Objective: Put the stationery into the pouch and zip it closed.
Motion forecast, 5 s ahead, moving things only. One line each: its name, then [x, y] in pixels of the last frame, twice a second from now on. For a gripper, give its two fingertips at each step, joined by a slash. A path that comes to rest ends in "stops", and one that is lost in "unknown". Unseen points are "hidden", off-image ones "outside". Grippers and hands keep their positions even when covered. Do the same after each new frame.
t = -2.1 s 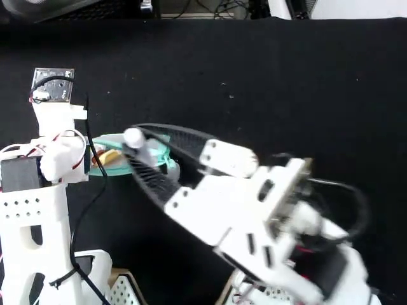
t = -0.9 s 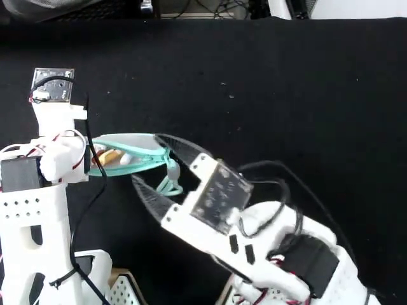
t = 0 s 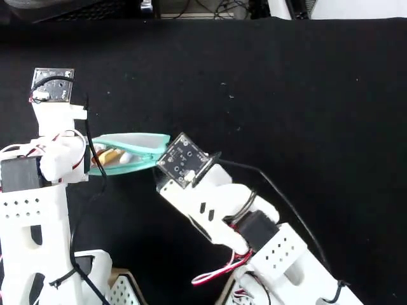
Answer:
teal mesh zipper pouch: [124, 154] [124, 156] [124, 156] [124, 156] [124, 155] [124, 155] [124, 155] [124, 155] [123, 150] [119, 137] [127, 131]
left gripper: [76, 144]/[81, 146] [74, 144]/[80, 147] [74, 144]/[80, 147] [74, 144]/[80, 147] [74, 144]/[80, 147] [74, 144]/[80, 147] [74, 144]/[80, 147] [74, 144]/[80, 147] [76, 137]/[82, 139] [77, 119]/[84, 121] [58, 119]/[78, 118]
right gripper: [155, 170]/[167, 160] [156, 172]/[163, 163] [158, 172]/[164, 163] [160, 174]/[170, 158] [163, 169]/[169, 154] [163, 169]/[171, 147] [163, 166]/[170, 147] [163, 168]/[169, 156] [165, 157]/[169, 149] [163, 135]/[167, 128] [159, 121]/[164, 114]

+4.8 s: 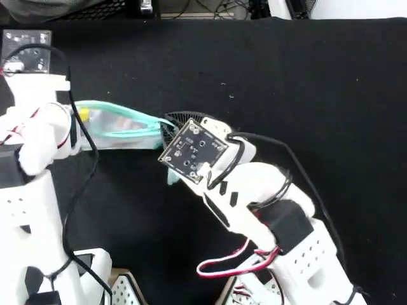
teal mesh zipper pouch: [114, 126] [146, 137] [145, 146] [134, 145] [133, 147] [133, 149] [133, 150] [134, 146] [136, 144] [138, 143] [140, 141]
left gripper: [78, 107]/[85, 109] [29, 136]/[66, 131] [89, 132]/[121, 131] [76, 119]/[105, 113] [76, 123]/[106, 117] [77, 127]/[106, 122] [79, 130]/[108, 126] [86, 130]/[113, 127] [88, 130]/[115, 128] stops
right gripper: [160, 121]/[164, 114] [159, 121]/[165, 112] [150, 155]/[155, 146] [126, 142]/[131, 133] [132, 171]/[139, 153] [137, 201]/[147, 173] [139, 224]/[152, 188] [127, 220]/[141, 183] [135, 212]/[149, 179] [148, 204]/[160, 175] [161, 195]/[172, 171]

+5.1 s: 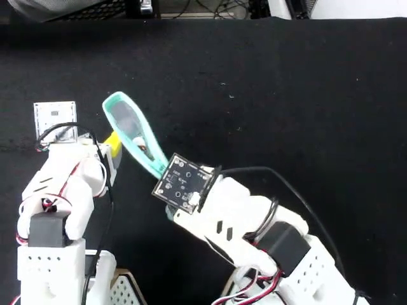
teal mesh zipper pouch: [140, 141] [146, 144] [152, 148] [154, 150] [152, 150] [150, 150] [152, 149] [158, 142] [160, 144] [160, 144] [149, 141]
left gripper: [89, 133]/[117, 130] [90, 133]/[118, 130] [91, 133]/[120, 130] [92, 133]/[121, 130] [92, 133]/[120, 131] [92, 133]/[120, 131] [92, 133]/[121, 130] [92, 133]/[121, 130] [92, 133]/[121, 130] [92, 133]/[121, 130] [91, 143]/[119, 140]
right gripper: [163, 194]/[174, 170] [175, 196]/[186, 172] [187, 197]/[197, 175] [192, 200]/[203, 176] [187, 204]/[199, 177] [182, 209]/[195, 178] [188, 200]/[196, 179] [192, 183]/[201, 166] [190, 178]/[201, 159] [192, 172]/[198, 161] [179, 172]/[185, 163]

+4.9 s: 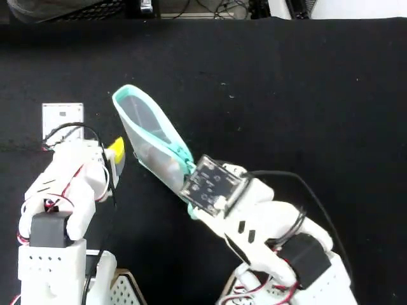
teal mesh zipper pouch: [154, 143] [127, 132] [121, 162] [122, 130] [128, 130] [139, 130] [140, 134] [143, 137] [142, 144] [131, 149] [128, 149]
left gripper: [93, 140]/[121, 137] [83, 156]/[111, 154] [51, 156]/[78, 149] [75, 135]/[100, 132] [64, 167]/[95, 163] [98, 163]/[141, 172] [106, 151]/[149, 162] [108, 143]/[151, 154] [88, 156]/[134, 163] [91, 164]/[135, 175] [102, 157]/[132, 167]
right gripper: [187, 173]/[193, 165] [146, 167]/[152, 159] [132, 188]/[136, 181] [113, 146]/[118, 138] [129, 132]/[134, 123] [128, 123]/[133, 116] [134, 126]/[139, 118] [141, 129]/[146, 122] [134, 136]/[139, 128] [118, 143]/[122, 135] [119, 143]/[123, 136]

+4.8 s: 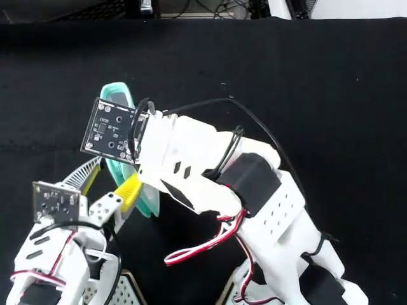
teal mesh zipper pouch: [130, 149] [125, 149] [129, 153] [133, 154] [134, 152] [134, 151] [134, 150] [136, 146] [139, 140] [141, 136] [144, 135]
left gripper: [102, 156]/[141, 171] [103, 157]/[119, 161] [113, 161]/[122, 165] [119, 161]/[127, 166] [119, 159]/[127, 164] [118, 158]/[127, 163] [118, 158]/[127, 163] [122, 157]/[130, 162] [125, 155]/[133, 159] [126, 152]/[133, 157] [118, 150]/[137, 156]
right gripper: [118, 142]/[122, 135] [120, 145]/[124, 137] [132, 155]/[136, 148] [138, 162]/[143, 155] [137, 162]/[142, 155] [137, 160]/[141, 152] [138, 150]/[143, 142] [145, 131]/[151, 122] [151, 122]/[158, 112] [156, 119]/[162, 109] [157, 118]/[163, 108]

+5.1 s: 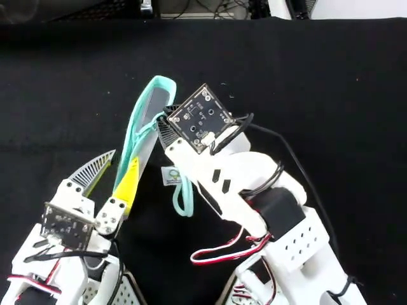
teal mesh zipper pouch: [144, 135] [144, 135] [141, 134] [140, 135] [141, 142] [141, 149] [140, 150] [139, 151] [153, 153] [178, 164] [195, 177]
left gripper: [116, 150]/[138, 156] [117, 144]/[137, 151] [122, 141]/[131, 146] [122, 143]/[132, 149] [127, 147]/[141, 154] [132, 152]/[150, 159] [110, 136]/[132, 141] [88, 121]/[114, 123] [85, 119]/[113, 120] [91, 140]/[119, 143] [90, 165]/[120, 169]
right gripper: [157, 118]/[163, 108] [157, 118]/[163, 108] [156, 117]/[162, 106] [152, 114]/[160, 103] [147, 121]/[154, 109] [142, 127]/[149, 114] [135, 123]/[142, 111] [128, 119]/[135, 107] [137, 119]/[144, 106] [166, 127]/[176, 112] [192, 135]/[206, 121]

